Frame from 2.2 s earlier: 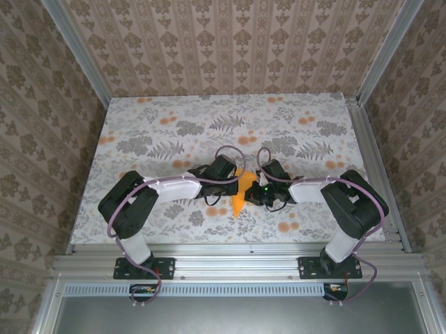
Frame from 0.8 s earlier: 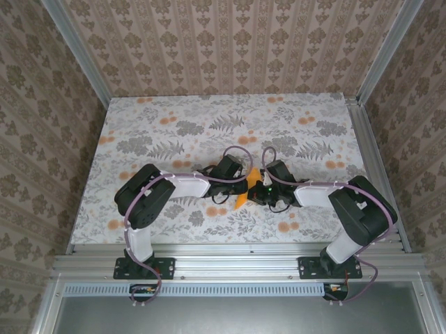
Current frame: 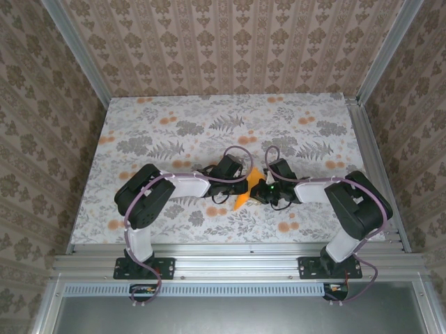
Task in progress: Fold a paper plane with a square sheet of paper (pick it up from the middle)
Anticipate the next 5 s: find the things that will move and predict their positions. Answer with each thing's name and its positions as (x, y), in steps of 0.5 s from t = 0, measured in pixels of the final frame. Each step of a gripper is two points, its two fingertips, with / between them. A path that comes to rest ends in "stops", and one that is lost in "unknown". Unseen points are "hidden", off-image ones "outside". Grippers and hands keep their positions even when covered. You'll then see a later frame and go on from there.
robot's right gripper: (249, 196)/(250, 197) (249, 196)/(250, 197) (249, 196)/(250, 197) (249, 196)/(250, 196) (249, 196)/(250, 196) (252, 195)/(252, 196) (256, 184)/(258, 187) stops

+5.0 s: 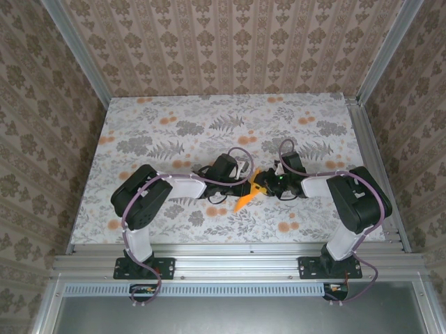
orange folded paper: (254, 188) (253, 190) (253, 191) (254, 191) (255, 192) (258, 195) (260, 197) stops
robot's left gripper: (250, 189)/(250, 189) (250, 191)/(251, 192) (245, 196)/(251, 199) (239, 204)/(244, 207) (240, 206)/(241, 206) (241, 205)/(241, 205) (241, 206)/(241, 206) (242, 205)/(242, 205) (240, 204)/(244, 208) (238, 208)/(242, 213) (238, 209)/(243, 214)
robot's right gripper: (252, 183)/(256, 187) (253, 185)/(253, 186) (253, 187)/(254, 188) (253, 187)/(254, 188) (252, 185)/(257, 190) (253, 187)/(259, 193) (252, 192)/(257, 197) (255, 200)/(257, 202) (256, 202)/(257, 202) stops

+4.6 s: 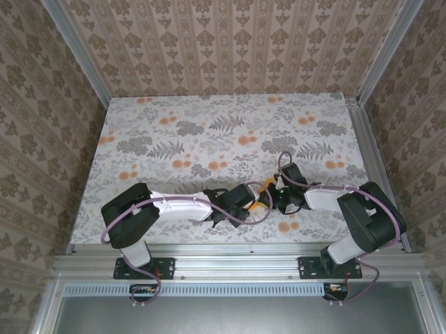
robot's right gripper: (257, 202)/(257, 202) (258, 203)/(258, 203) (260, 205)/(260, 205) (260, 201)/(261, 201) (261, 200)/(261, 201) (263, 202)/(263, 203) (263, 203)/(263, 203) (264, 205)/(265, 205) (265, 207)/(265, 207) stops

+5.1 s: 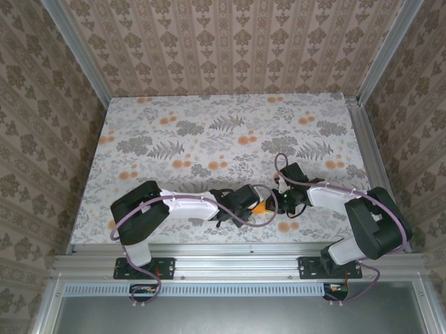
robot's left gripper: (241, 209)/(244, 212) (242, 209)/(245, 213) (243, 208)/(247, 213) (249, 205)/(252, 207) (254, 208)/(255, 208) (252, 209)/(253, 210) (254, 210)/(254, 210) (255, 209)/(255, 210) (255, 209)/(256, 209) (255, 209)/(255, 209) (249, 211)/(250, 211)
robot's right gripper: (266, 209)/(267, 210) (267, 210)/(267, 210) (267, 210)/(267, 210) (267, 210)/(267, 210) (267, 210)/(267, 210) (267, 210)/(267, 210) (268, 212)/(270, 212) (272, 207)/(273, 208) (262, 201)/(263, 202) (264, 204)/(264, 205) (264, 205)/(265, 205)

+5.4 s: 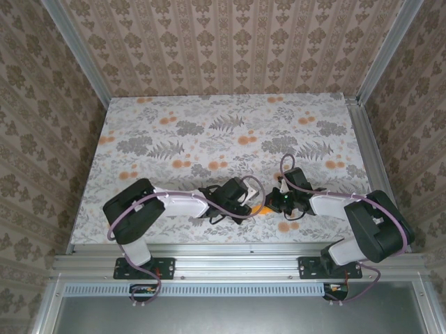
robot's left gripper: (246, 212)/(247, 212) (238, 216)/(239, 216) (253, 206)/(253, 206) (254, 214)/(254, 214) (253, 213)/(253, 213) (253, 214)/(253, 214) (253, 214)/(253, 214) (247, 209)/(247, 209) (253, 204)/(253, 204) (252, 212)/(252, 212) (256, 213)/(256, 213)

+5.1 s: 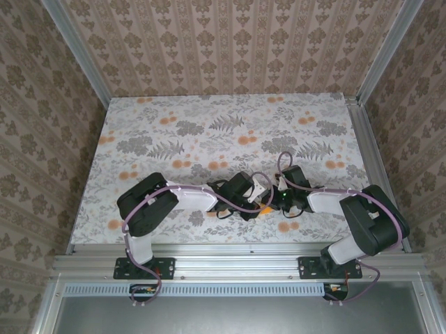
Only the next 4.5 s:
orange folded paper: (270, 207) (272, 205) (275, 204) (276, 203) (271, 206) (265, 210) (263, 211) (263, 211) (261, 208) (254, 200)
robot's left gripper: (257, 213)/(257, 213) (257, 212)/(257, 212) (256, 212)/(256, 213) (254, 213)/(254, 213) (247, 216)/(248, 216) (242, 218)/(246, 222) (242, 211)/(251, 219) (242, 214)/(247, 219) (243, 214)/(243, 214) (240, 203)/(240, 203)
robot's right gripper: (261, 201)/(262, 202) (267, 198)/(268, 198) (279, 191)/(279, 191) (283, 189)/(283, 189) (281, 188)/(282, 189) (283, 180)/(287, 183) (278, 186)/(285, 192) (278, 192)/(285, 198) (274, 195)/(281, 200) (262, 198)/(272, 207)

